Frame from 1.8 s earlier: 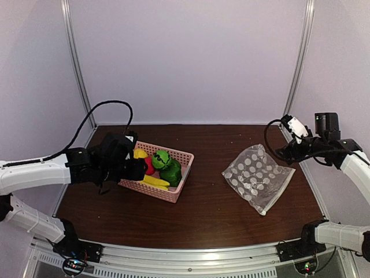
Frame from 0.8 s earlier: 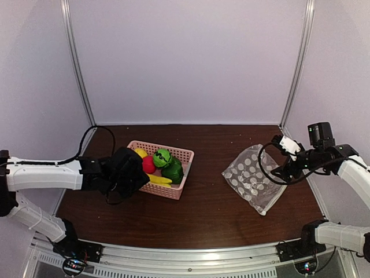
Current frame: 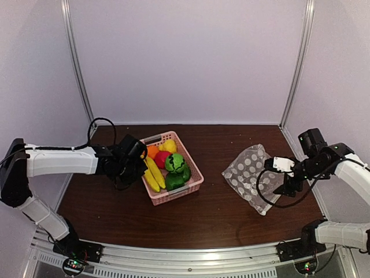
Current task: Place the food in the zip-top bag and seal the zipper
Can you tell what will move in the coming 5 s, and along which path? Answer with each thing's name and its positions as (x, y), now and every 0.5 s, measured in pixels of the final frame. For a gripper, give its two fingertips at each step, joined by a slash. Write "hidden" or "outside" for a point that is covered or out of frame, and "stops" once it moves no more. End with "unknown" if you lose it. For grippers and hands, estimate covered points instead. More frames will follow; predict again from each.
clear polka-dot zip-top bag: (258, 178) (258, 178) (258, 178) (257, 177) (256, 164) (248, 144) (240, 138) (239, 140) (244, 141) (242, 140) (241, 138)
red apple: (163, 160) (169, 163) (173, 160) (173, 160) (173, 160) (173, 160) hidden hidden hidden hidden hidden
yellow banana bunch: (153, 173) (153, 170) (156, 166) stops
orange fruit: (151, 153) (160, 153) (165, 150) (165, 150) (165, 150) hidden hidden hidden hidden (165, 150) (165, 150)
yellow lemon: (168, 147) (178, 151) (183, 150) (183, 150) (183, 150) (183, 150) hidden hidden hidden hidden (183, 150)
robot's left gripper: (140, 172)/(141, 171) (144, 162)/(145, 162) (130, 141)/(144, 140) (118, 133)/(132, 131) (123, 133)/(136, 130) (189, 140)/(206, 140) (229, 136)/(246, 135) (234, 136)/(249, 134) (231, 140)/(231, 140) (236, 140)/(236, 140) (234, 143)/(234, 143)
robot's right gripper: (274, 193)/(277, 172) (283, 197)/(281, 186) (281, 198)/(278, 187) (276, 201)/(273, 192) (269, 188)/(269, 188) (259, 135)/(259, 135) (249, 128)/(249, 128) (245, 130)/(245, 130) (247, 131)/(247, 131) (241, 136)/(246, 135) (249, 131)/(249, 131)

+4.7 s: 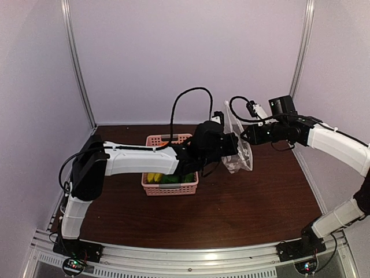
clear polka-dot zip-top bag: (238, 140) (244, 135) (253, 131) (252, 137) (250, 137) (248, 138) (243, 139) stops
green striped toy watermelon: hidden hidden (177, 162) (177, 162) (179, 155) (204, 140) (242, 134) (243, 146) (250, 164) (244, 164) (246, 165)
robot's left gripper: (237, 139)/(237, 139) (222, 150)/(226, 149) (200, 131)/(221, 132) (163, 153)/(186, 156) (170, 160)/(184, 162) (191, 131)/(205, 131) (236, 138)/(248, 137) (226, 140)/(241, 134) (221, 119)/(240, 116) (167, 154)/(190, 160) (160, 172)/(179, 178)
robot's right gripper: (241, 136)/(245, 135) (266, 115)/(266, 115) (266, 119)/(266, 119) (263, 125)/(263, 125) (262, 126)/(262, 126) (257, 128)/(257, 128) (251, 127)/(251, 127) (246, 127)/(246, 127) (254, 124)/(254, 124) stops

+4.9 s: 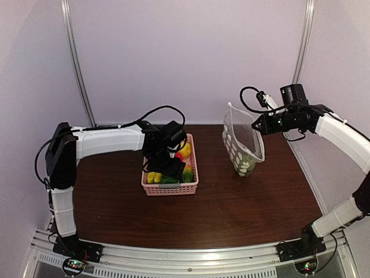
clear polka-dot zip-top bag: (243, 140) (245, 140) (245, 140) (245, 137) (245, 140) (242, 145) (240, 144) stops
green bell pepper: (170, 178) (170, 178) (170, 178) (172, 166) (198, 140) (238, 129) (237, 140) (236, 149) (235, 153) (238, 158) (238, 159)
green and orange mango: (187, 175) (187, 175) (187, 175) (186, 173) (179, 175) (179, 175) (179, 175) (179, 175) (179, 175) (179, 175) (180, 169)
robot's left gripper: (160, 171)/(180, 177) (165, 174)/(179, 177) (165, 177)/(178, 180) (167, 161)/(180, 165) (189, 136)/(201, 138) (232, 126)/(241, 124) (228, 139)/(237, 133) (229, 131)/(241, 121) (194, 135)/(209, 139) (172, 169)/(183, 181) (174, 172)/(180, 179)

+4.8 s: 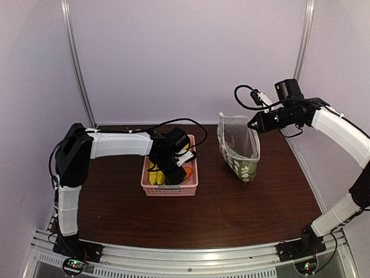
clear polka-dot zip-top bag: (239, 147) (240, 147) (239, 145) (242, 145) (238, 146) (246, 143) (244, 149) stops
green striped toy watermelon: (246, 171) (246, 171) (245, 167) (254, 164) (248, 166) (256, 162) (258, 162) (257, 165) stops
green bell pepper: (238, 159) (238, 159) (237, 155) (240, 154) (236, 153) (246, 153) (243, 154) (241, 156) stops
green and orange mango: (179, 175) (182, 155) (225, 132) (238, 141) (233, 155) (241, 160) (242, 161) (241, 164) stops
red apple: hidden (174, 160) (174, 160) (174, 160) (174, 160) (174, 160) (174, 160) (175, 160) (176, 160) (208, 138) (236, 146)
robot's left gripper: (173, 173)/(181, 182) (176, 155)/(183, 162) (223, 123)/(229, 122) (232, 145)/(238, 139) (233, 131)/(244, 118) (180, 135)/(199, 135) (157, 157)/(177, 162) (165, 158)/(182, 161) (169, 157)/(183, 158) (185, 128)/(199, 127) (229, 142)/(240, 143)
robot's right gripper: (249, 126)/(249, 126) (249, 126)/(249, 126) (248, 123)/(248, 123) (248, 121)/(248, 121) (248, 121)/(248, 121) (257, 116)/(257, 116) (250, 123)/(250, 123) (248, 127)/(248, 127) stops

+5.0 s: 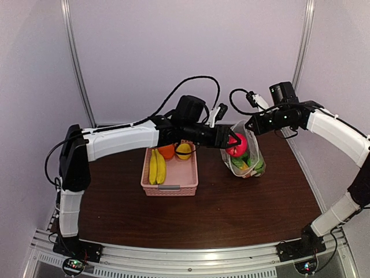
clear polka-dot zip-top bag: (242, 151) (243, 153) (243, 153) (243, 153) (243, 153) (242, 153) (242, 153) (242, 153) (238, 153) (238, 155) (236, 157)
green striped toy watermelon: (256, 166) (257, 168) (258, 169) (258, 169) (258, 169) (258, 169) (258, 169) (258, 169) (250, 168) (251, 169) (249, 174)
green and orange mango: (240, 164) (240, 167) (240, 169) (240, 169) (240, 169) (240, 169) (240, 169) (240, 169) hidden (235, 170) (232, 170)
red apple: (236, 145) (237, 157) (237, 164) (237, 164) (237, 164) (237, 164) (237, 164) (237, 164) (232, 164) (230, 166) (226, 164)
yellow banana bunch: (157, 167) (157, 167) (157, 167) (157, 167) (157, 168) (160, 168) (163, 160) (213, 151) (234, 159) (234, 158) (233, 153)
robot's left gripper: (229, 142)/(240, 143) (228, 142)/(243, 138) (218, 130)/(235, 129) (162, 147)/(183, 151) (150, 160)/(170, 164) (154, 167)/(170, 171) (160, 158)/(175, 161) (218, 144)/(231, 146) (236, 166)/(246, 164) (235, 158)/(245, 151) (230, 149)/(241, 135)
robot's right gripper: (246, 127)/(246, 127) (245, 128)/(245, 128) (245, 127)/(245, 127) (245, 128)/(245, 128) (245, 128)/(245, 128) (244, 128)/(244, 128) (244, 128)/(244, 128) (244, 129)/(244, 129) (243, 128)/(243, 128) (239, 131)/(239, 131) (236, 134)/(236, 134)

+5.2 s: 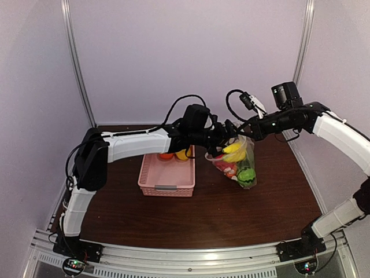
clear polka-dot zip-top bag: (235, 157) (234, 160) (242, 150) (240, 154) (239, 155) (239, 155) (239, 155) (238, 157) stops
green striped toy watermelon: (246, 177) (247, 180) (256, 161) (254, 170) (253, 171) (253, 171) (253, 171) (253, 175) stops
green bell pepper: hidden (231, 166) (239, 153) (235, 159) (234, 160) (234, 160) (234, 160) hidden hidden hidden hidden
green and orange mango: (230, 170) (231, 182) hidden (237, 175) stops
red apple: (224, 163) (230, 174) (240, 164) (235, 168) (234, 169) (234, 169) (234, 169) (230, 166) stops
yellow banana bunch: (234, 152) (231, 156) (241, 147) (237, 151) (236, 152) (236, 152) (238, 152) (242, 154) stops
orange fruit: (166, 151) (166, 151) (166, 151) (166, 151) (168, 150) (189, 136) (235, 147) (234, 148) (230, 148) (227, 151) (227, 151)
robot's left gripper: (229, 149)/(243, 134) (213, 132)/(232, 126) (164, 146)/(184, 148) (158, 147)/(175, 148) (160, 149)/(173, 149) (162, 133)/(177, 133) (229, 143)/(240, 146) (227, 147)/(240, 146) (223, 141)/(244, 140) (207, 153)/(222, 154) (218, 163)/(218, 163)
robot's right gripper: (237, 132)/(237, 132) (243, 130)/(243, 130) (247, 124)/(247, 124) (246, 127)/(246, 127) stops

